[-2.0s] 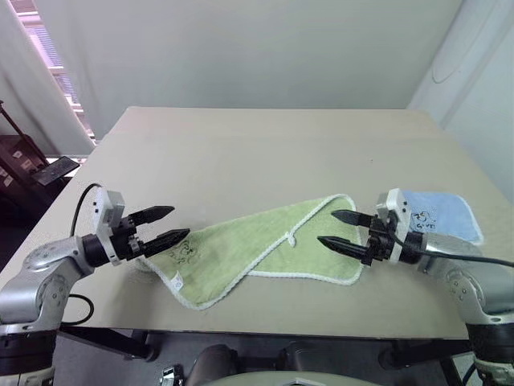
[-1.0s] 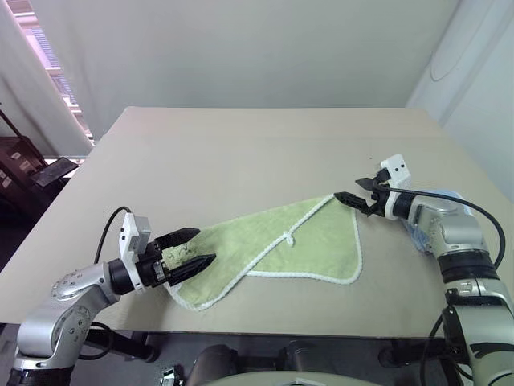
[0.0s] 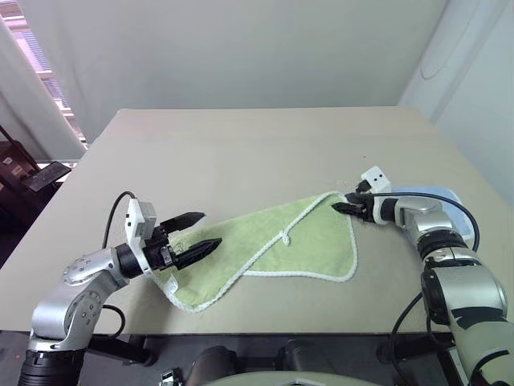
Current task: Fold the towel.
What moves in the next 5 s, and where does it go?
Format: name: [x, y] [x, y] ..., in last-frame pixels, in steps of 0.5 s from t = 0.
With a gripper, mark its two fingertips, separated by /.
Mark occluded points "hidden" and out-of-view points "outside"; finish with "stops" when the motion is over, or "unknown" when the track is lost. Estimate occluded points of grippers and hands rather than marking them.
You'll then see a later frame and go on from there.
green towel with white trim: [259, 246] [260, 243] [266, 231] [265, 197] [270, 182] [274, 179] [276, 179] [278, 180] [285, 175] [256, 173] [273, 143]
left gripper: [206, 214]/[222, 239] [199, 217]/[215, 241] [199, 242]/[214, 272] [200, 249]/[216, 278] [225, 250]/[239, 282] [243, 239]/[256, 271] [239, 248]/[251, 274] [244, 255]/[250, 268] [230, 253]/[232, 257] [154, 166]/[155, 169] [175, 114]/[176, 117]
right gripper: [345, 195]/[331, 206] [333, 179]/[331, 183] [335, 145]/[333, 148] [330, 99]/[327, 103] [335, 77]/[333, 81] [331, 78]/[328, 82] [335, 82]/[332, 85] [338, 86]/[335, 89] [345, 89]/[342, 92] [368, 100]/[365, 103] [381, 88]/[379, 92]

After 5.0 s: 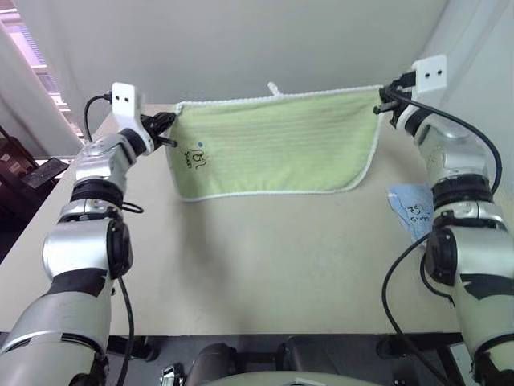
green towel with white trim: [273, 143] [275, 139] [273, 199] [266, 240] [259, 243] [253, 240] stops
left gripper: [175, 114]/[176, 117] [174, 116]/[176, 118] [158, 196]/[160, 199] [141, 249]/[144, 251] [144, 238]/[147, 240] [152, 218]/[154, 220] [146, 195]/[159, 205] [163, 183]/[181, 203] [198, 209]/[211, 234] [206, 216]/[219, 239] [206, 216]/[219, 239]
right gripper: [381, 88]/[379, 92] [377, 112]/[375, 115] [383, 191]/[380, 194] [395, 241]/[392, 245] [376, 235]/[373, 238] [349, 211]/[347, 215] [369, 214]/[362, 208] [380, 226]/[376, 212] [369, 261]/[368, 244] [358, 258]/[356, 245] [349, 245]/[344, 238]

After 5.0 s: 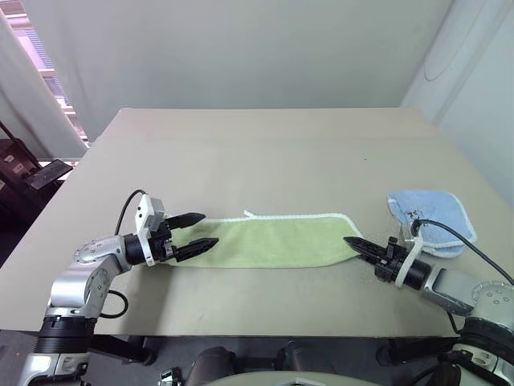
left gripper: [206, 216]/[219, 239] [204, 217]/[217, 240] [203, 217]/[217, 240] [203, 218]/[218, 240] [203, 207]/[216, 226] [203, 195]/[214, 212] [264, 224]/[268, 231] [288, 249]/[289, 251] [281, 232]/[285, 244] [220, 218]/[234, 231] [191, 259]/[197, 253]
right gripper: [349, 245]/[344, 238] [333, 245]/[330, 243] [312, 250]/[309, 249] [288, 253]/[285, 254] [292, 230]/[286, 238] [296, 207]/[286, 221] [297, 225]/[292, 231] [295, 242]/[292, 244] [296, 228]/[291, 233] [288, 196]/[278, 212] [284, 200]/[274, 217]

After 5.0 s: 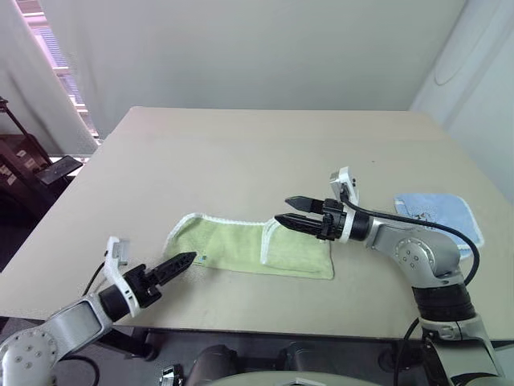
green towel with white trim: [254, 248] [254, 248] [254, 248] [258, 247] [257, 246] [267, 241] [285, 242] [292, 246] [296, 246] stops
left gripper: [191, 259]/[197, 253] [168, 262]/[179, 245] [172, 253]/[182, 231] [187, 242]/[192, 235] [188, 239]/[191, 235] [217, 221]/[220, 218] [277, 222]/[279, 220] [313, 247]/[316, 246] [317, 233]/[330, 248] [272, 210]/[275, 216] [280, 216]/[282, 221]
right gripper: [284, 200]/[274, 217] [288, 195]/[277, 213] [292, 197]/[279, 214] [294, 196]/[280, 212] [297, 196]/[283, 211] [315, 192]/[301, 208] [345, 200]/[326, 212] [363, 209]/[341, 218] [364, 202]/[342, 211] [319, 191]/[316, 194] [313, 199]/[310, 202]

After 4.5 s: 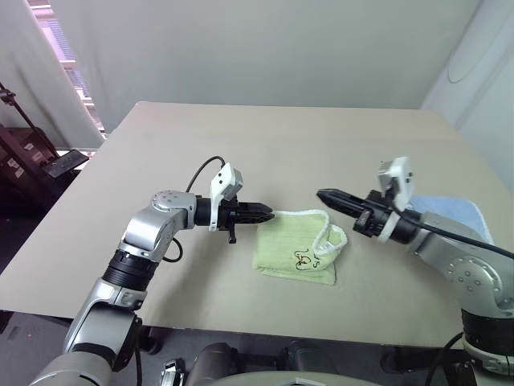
green towel with white trim: [297, 247] [297, 247] [297, 247] [297, 247] [296, 247] [295, 247] [295, 247] [297, 246] [299, 245] [306, 247] [312, 246]
left gripper: [272, 210]/[275, 216] [280, 216]/[282, 221] [288, 223]/[290, 226] [290, 226]/[292, 229] [284, 233]/[286, 236] [280, 236]/[282, 238] [274, 234]/[279, 234] [265, 239]/[275, 232] [255, 244]/[271, 229] [277, 249]/[293, 236] [288, 248]/[299, 239]
right gripper: [319, 191]/[316, 194] [313, 199]/[310, 202] [307, 207]/[304, 210] [296, 214]/[294, 217] [304, 236]/[302, 238] [305, 235]/[299, 240] [312, 227]/[301, 237] [324, 227]/[311, 237] [335, 226]/[321, 236] [339, 223]/[323, 232] [344, 220]/[326, 228]

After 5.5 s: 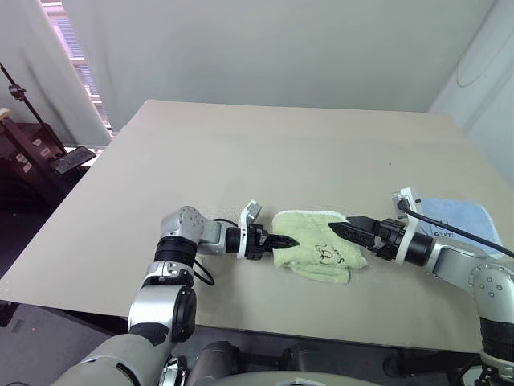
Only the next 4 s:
green towel with white trim: [316, 245] [218, 192] [112, 170] [127, 210] [130, 217] [144, 228] stops
left gripper: [296, 245]/[300, 244] [211, 191]/[213, 186] [118, 175]/[119, 169] [127, 214]/[128, 207] [139, 225]/[143, 199] [174, 258]/[184, 237] [193, 209]/[207, 208] [207, 203]/[225, 223] [203, 192]/[223, 212]
right gripper: [346, 218]/[328, 224] [327, 210]/[311, 217] [308, 204]/[293, 215] [301, 209]/[290, 225] [305, 214]/[294, 231] [308, 214]/[299, 235] [321, 203]/[309, 223] [328, 200]/[313, 220] [328, 200]/[312, 223]

